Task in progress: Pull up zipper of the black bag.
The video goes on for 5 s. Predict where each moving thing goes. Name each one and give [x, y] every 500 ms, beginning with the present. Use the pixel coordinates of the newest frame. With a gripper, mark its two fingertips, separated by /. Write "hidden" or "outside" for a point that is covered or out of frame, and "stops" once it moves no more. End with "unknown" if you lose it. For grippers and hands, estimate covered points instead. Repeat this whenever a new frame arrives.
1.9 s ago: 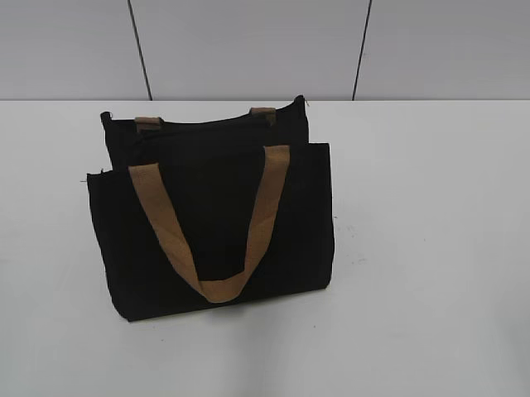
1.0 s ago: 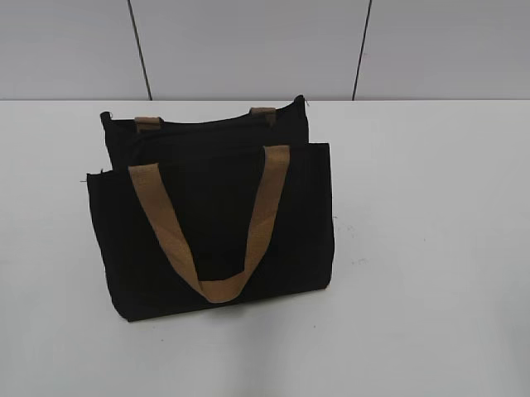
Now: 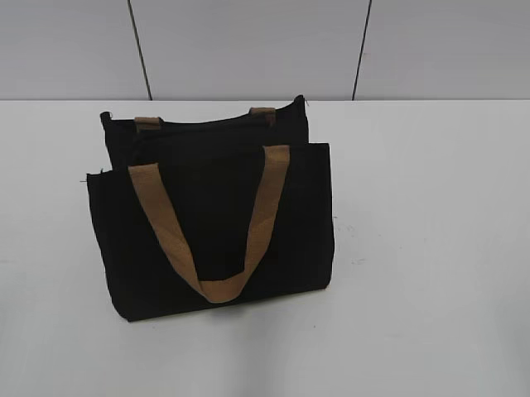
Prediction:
robot's left gripper: outside outside outside [67, 204]/[103, 221] [113, 243]/[140, 266] [133, 219]/[155, 246] [144, 231]/[154, 247] [147, 236]/[153, 245] [145, 234]/[146, 235] [96, 169]/[98, 170] [59, 130]/[61, 132]

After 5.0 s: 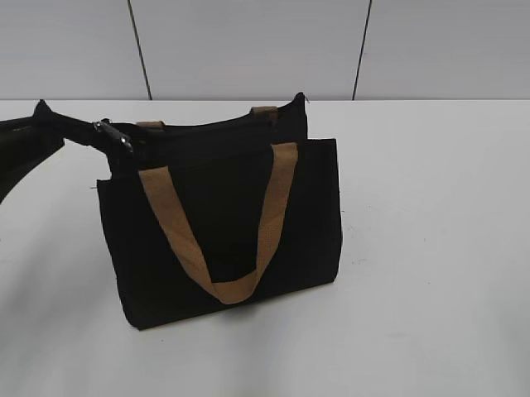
robot's left gripper: [57, 129]/[59, 131] [50, 123]/[52, 124] [48, 120]/[50, 121] [47, 120]/[49, 121] [47, 120]/[49, 121] [47, 124]/[49, 126] [47, 124]/[49, 126] [47, 125]/[49, 126] [46, 124]/[48, 125] stops
robot's right gripper: outside outside outside outside [502, 164]/outside [309, 208]/[345, 186] [135, 197]/[180, 170] [106, 189]/[146, 155] [91, 187]/[134, 152] [104, 164]/[136, 142] [118, 155]/[124, 150]

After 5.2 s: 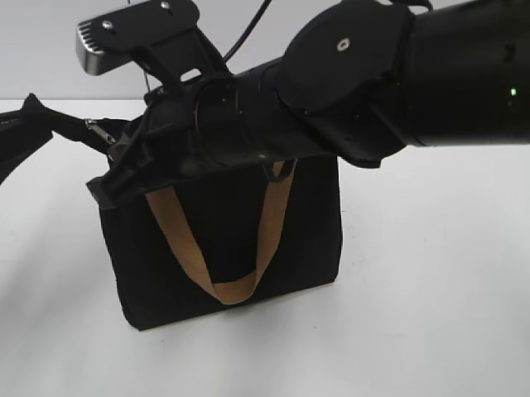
robot's left gripper: [44, 121]/[46, 123] [44, 118]/[46, 120] [28, 98]/[30, 99] [25, 95]/[27, 96] [17, 88]/[19, 89] [16, 87]/[18, 88] [16, 97]/[19, 99] outside/[21, 124] outside outside outside
robot's right gripper: [121, 152]/[121, 152] [133, 144]/[133, 144] [175, 128]/[175, 128] [215, 126]/[215, 126] [265, 113]/[265, 113] [314, 98]/[314, 98] [298, 108]/[318, 103] [302, 81]/[338, 68] [321, 70]/[357, 53] [439, 134]/[481, 130] outside

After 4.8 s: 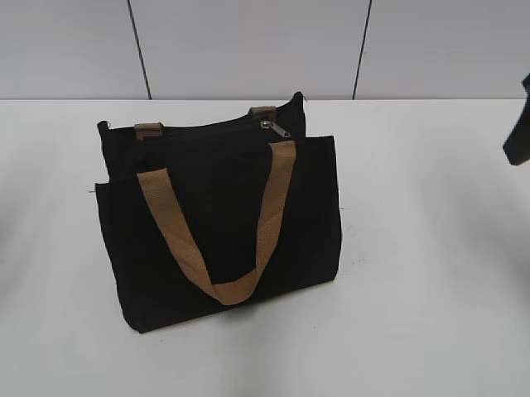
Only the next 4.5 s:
robot's right gripper: [513, 158]/outside outside outside stops

